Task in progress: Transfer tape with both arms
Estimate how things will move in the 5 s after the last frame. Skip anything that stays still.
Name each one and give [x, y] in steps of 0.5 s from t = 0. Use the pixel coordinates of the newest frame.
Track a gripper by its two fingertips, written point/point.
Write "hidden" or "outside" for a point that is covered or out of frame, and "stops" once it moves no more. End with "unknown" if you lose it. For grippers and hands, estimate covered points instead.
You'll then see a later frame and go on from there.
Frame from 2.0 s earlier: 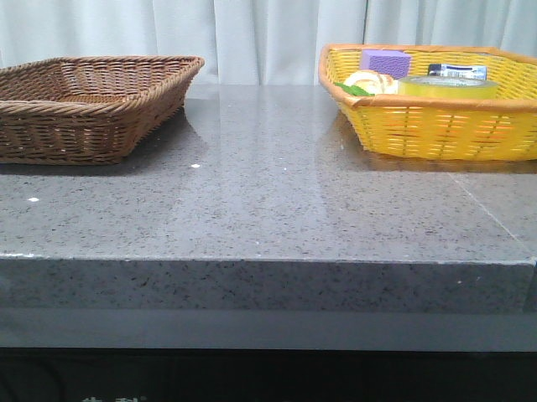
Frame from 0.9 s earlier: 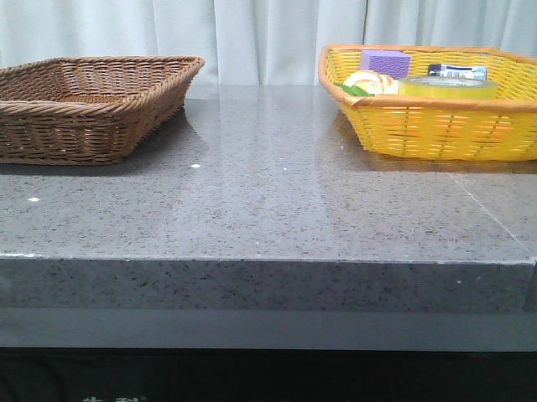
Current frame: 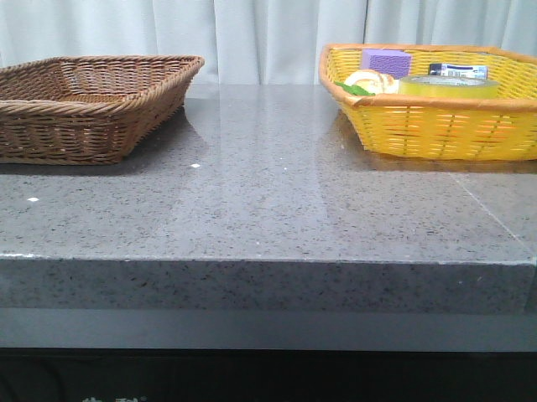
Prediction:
yellow tape roll: [448, 102] [448, 102] [448, 102] [448, 102] [448, 102] [448, 99] [447, 95] [407, 80] [314, 48] [240, 85] [235, 124]
robot's right gripper: outside outside outside outside [491, 21]/outside [446, 87]/[495, 95] [462, 95]/[482, 98] [478, 42]/[497, 44] outside [259, 75]/[282, 77] [258, 135]/[279, 135]

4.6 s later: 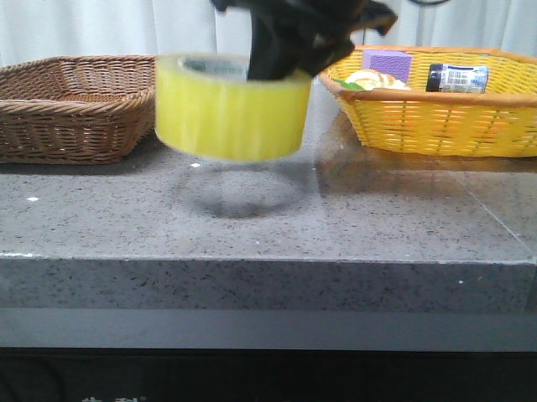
yellow tape roll: [232, 107] [235, 128] [237, 149] [240, 169] stops
robot's left gripper: outside outside outside outside outside outside outside outside [77, 88]/[146, 75] [144, 132]/[207, 121] [166, 151]/[215, 143]
robot's right gripper: [260, 94]/[282, 95] [258, 136]/[279, 135] [250, 112]/[281, 112] [269, 20]/[269, 20] outside outside stops

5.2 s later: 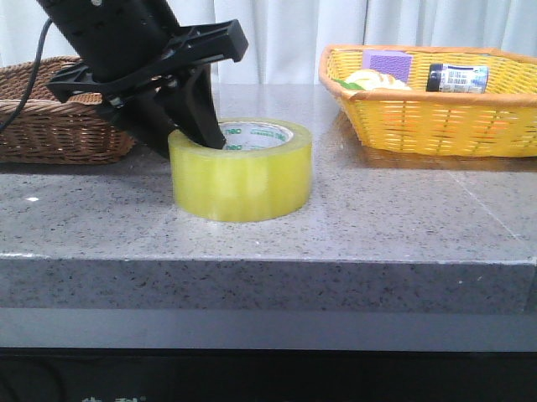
yellow tape roll: [240, 169] [241, 96] [234, 35] [175, 58] [116, 82] [65, 102] stops
robot's left gripper: [177, 151]/[203, 147] [186, 143]/[205, 140] [166, 10]/[184, 6] [14, 6]/[31, 3] [10, 82]/[29, 79] [5, 56]/[28, 53] outside outside stops

